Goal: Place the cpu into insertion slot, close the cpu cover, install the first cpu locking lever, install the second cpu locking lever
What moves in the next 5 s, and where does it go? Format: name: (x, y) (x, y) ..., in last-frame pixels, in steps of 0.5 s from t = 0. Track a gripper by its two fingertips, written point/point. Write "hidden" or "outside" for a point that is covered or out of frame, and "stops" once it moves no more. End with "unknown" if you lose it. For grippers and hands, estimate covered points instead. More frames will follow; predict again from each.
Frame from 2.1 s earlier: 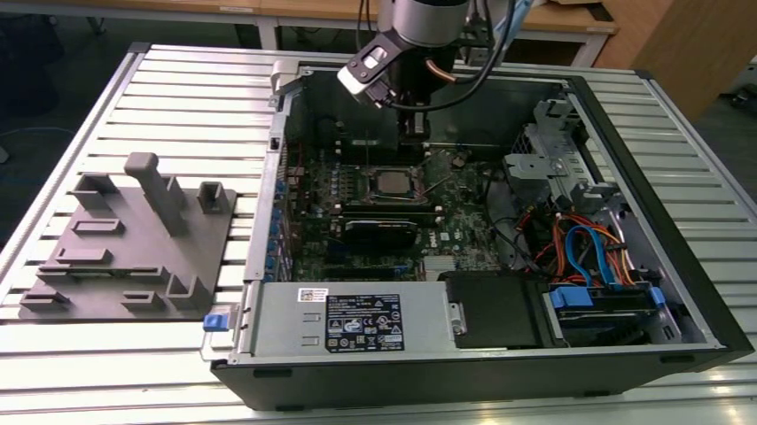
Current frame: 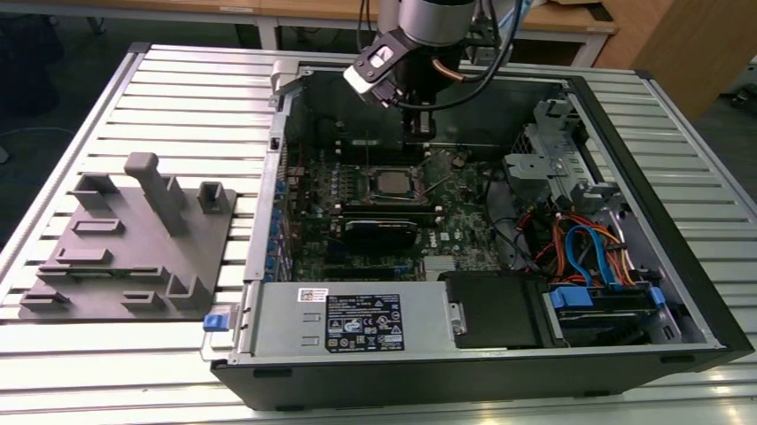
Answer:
gripper: (406, 160)/(406, 160) (408, 160)/(408, 160) (409, 160)/(409, 160) (409, 160)/(409, 160) (412, 160)/(412, 160) (415, 160)/(415, 160) (418, 160)/(418, 160) (420, 160)/(420, 160) stops

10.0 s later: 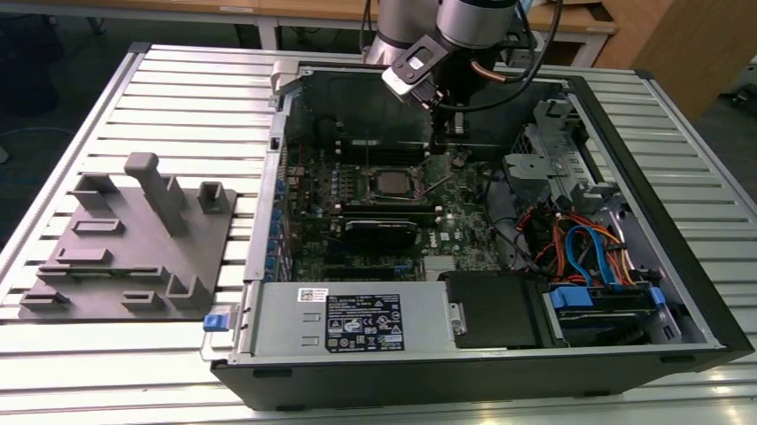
gripper: (434, 160)/(434, 160) (435, 160)/(435, 160) (436, 160)/(436, 160) (436, 160)/(436, 160) (437, 160)/(437, 160) (441, 161)/(441, 161) (448, 162)/(448, 162) (453, 163)/(453, 163) stops

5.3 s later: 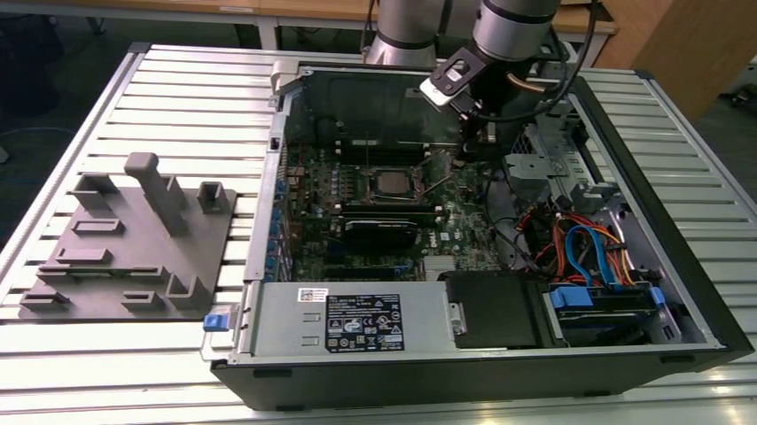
gripper: (460, 166)/(460, 165) (461, 168)/(460, 168) (459, 172)/(459, 172) (453, 172)/(453, 172) (453, 172)/(453, 172) (453, 172)/(453, 172) (451, 172)/(451, 172) (448, 172)/(448, 172) stops

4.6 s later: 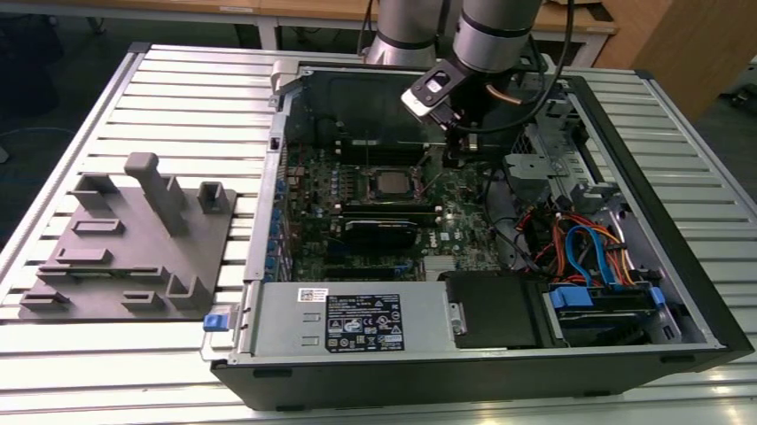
gripper: (446, 172)/(446, 172) (445, 172)/(445, 172) (441, 172)/(441, 172) (437, 172)/(437, 172) (434, 172)/(434, 172) stops

